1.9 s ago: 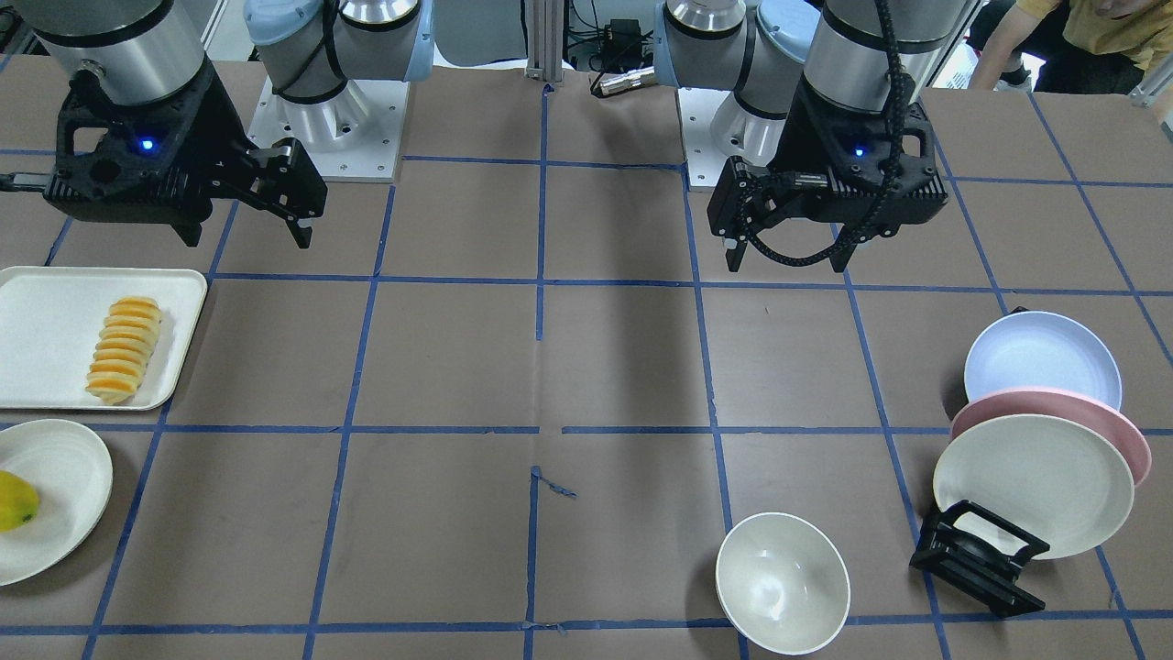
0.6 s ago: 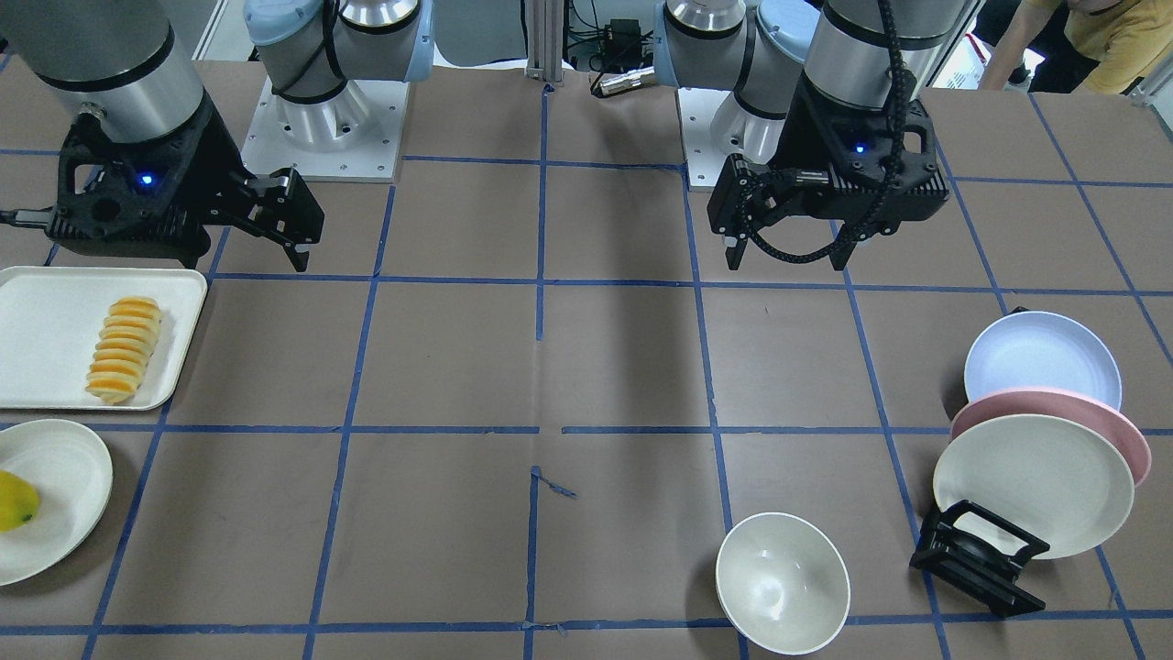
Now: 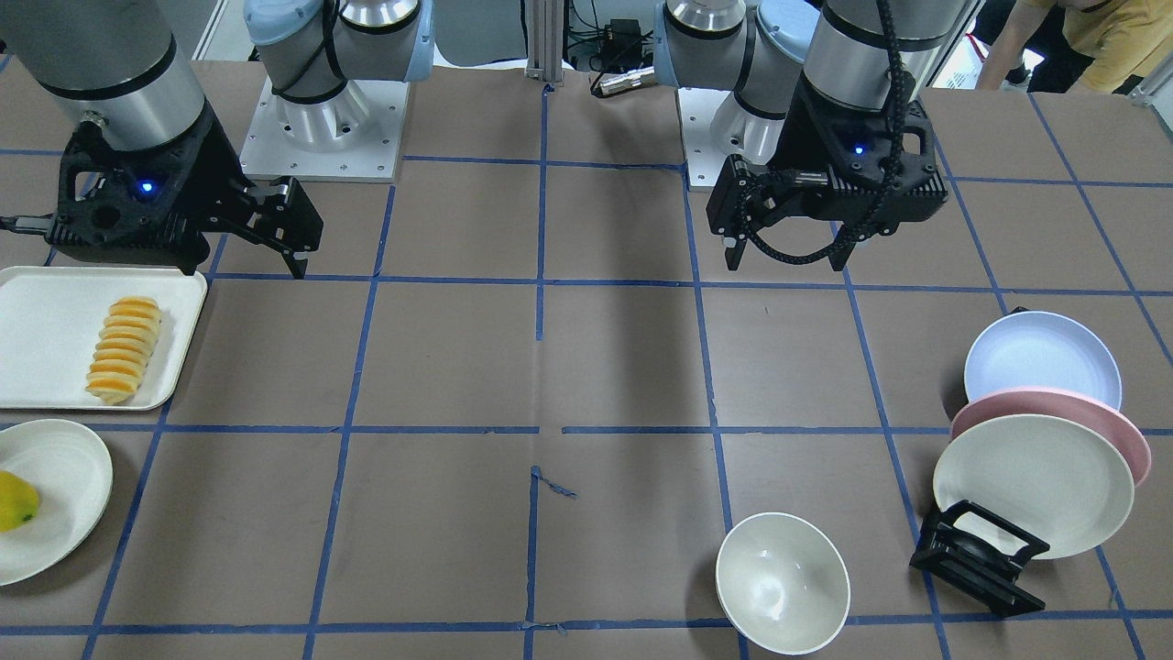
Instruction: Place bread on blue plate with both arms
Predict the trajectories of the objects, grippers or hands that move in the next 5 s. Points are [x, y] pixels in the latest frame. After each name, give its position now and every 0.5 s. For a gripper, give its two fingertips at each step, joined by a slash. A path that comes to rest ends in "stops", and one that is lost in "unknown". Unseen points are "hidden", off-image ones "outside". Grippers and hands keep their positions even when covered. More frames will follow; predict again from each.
robot's left gripper: [827, 265]/[734, 264] [827, 265]/[733, 264] [828, 265]/[734, 264] [829, 265]/[735, 264] [829, 265]/[735, 264] [827, 270]/[734, 269] [846, 272]/[754, 271] [995, 289]/[911, 302] [1145, 282]/[1084, 311] [1156, 302]/[1105, 337] [1107, 316]/[1068, 351]
robot's right gripper: [299, 270]/[200, 267] [301, 271]/[201, 267] [301, 267]/[201, 263] [308, 264]/[209, 261] [305, 261]/[206, 257] [306, 262]/[206, 258] [296, 264]/[198, 260] [187, 278]/[99, 272] [128, 333]/[48, 333] [139, 353]/[71, 358] [149, 349]/[84, 354]

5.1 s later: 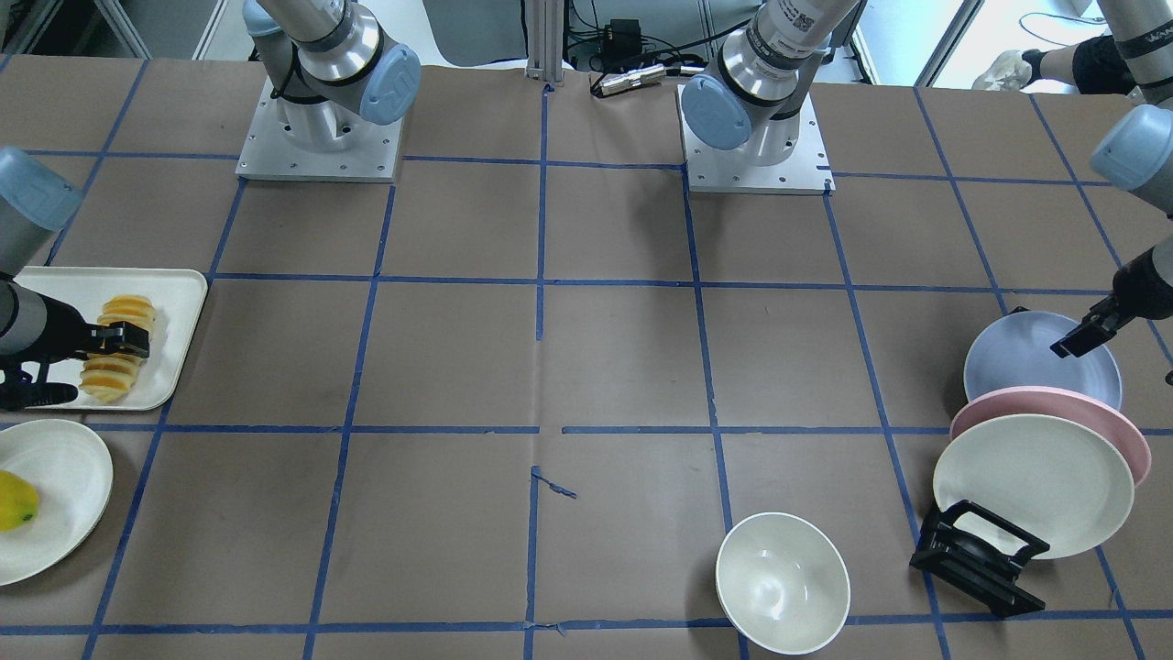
sliced bread loaf: [117, 346] [113, 341] [109, 335] [109, 325] [111, 315] [139, 299] [168, 290] [199, 292] [234, 294] [278, 300] [353, 327]
blue plate: [1043, 372] [1043, 371] [1043, 371] [1045, 369] [1060, 351] [1067, 312] [1008, 307] [869, 347] [737, 384] [633, 410] [582, 423]
robot's left gripper: [1095, 317]/[1058, 352] [1088, 321]/[1062, 347] [1077, 336]/[1077, 336] [1087, 337]/[1087, 337] [1112, 314]/[1112, 314] [1132, 265]/[1132, 265] [1095, 243]/[1095, 243] [950, 299]/[950, 299] [809, 352]/[809, 352] [696, 381]/[696, 381] [634, 394]/[634, 394]
robot's right gripper: [147, 349]/[90, 353] [125, 352]/[115, 352] [116, 340]/[108, 341] [115, 330]/[107, 331] [115, 321]/[106, 322] [132, 300]/[122, 300] [177, 294]/[167, 295] [206, 297]/[196, 298] [245, 300]/[235, 301] [284, 300]/[274, 302] [365, 324]/[356, 325]

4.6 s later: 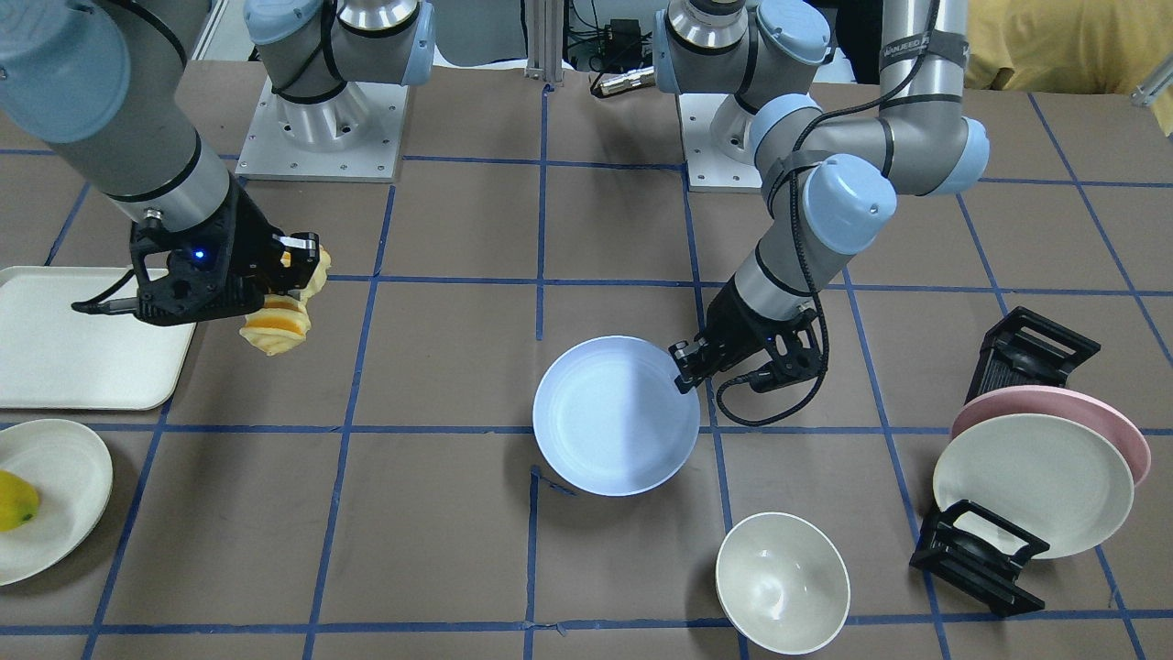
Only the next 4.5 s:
sliced bread loaf: [286, 301] [366, 333] [432, 361] [469, 384] [506, 406] [520, 420] [528, 429] stops
blue plate: [616, 414] [575, 424] [548, 432] stops
robot's left gripper: [683, 385]/[683, 385] [629, 395]/[629, 395] [613, 415]/[613, 415] [629, 422]/[597, 427] [667, 383]/[605, 397] [712, 295]/[638, 308] [816, 218]/[732, 224] [843, 250]/[756, 251] [830, 258]/[743, 257] [828, 256]/[741, 255]
robot's right gripper: [296, 302]/[286, 303] [381, 331]/[372, 332] [451, 367]/[442, 368] [493, 381]/[485, 382] [508, 409]/[500, 409] [527, 417]/[519, 417] [559, 414]/[512, 408] [508, 411]/[435, 405] [376, 304]/[288, 302] [338, 245]/[244, 248]

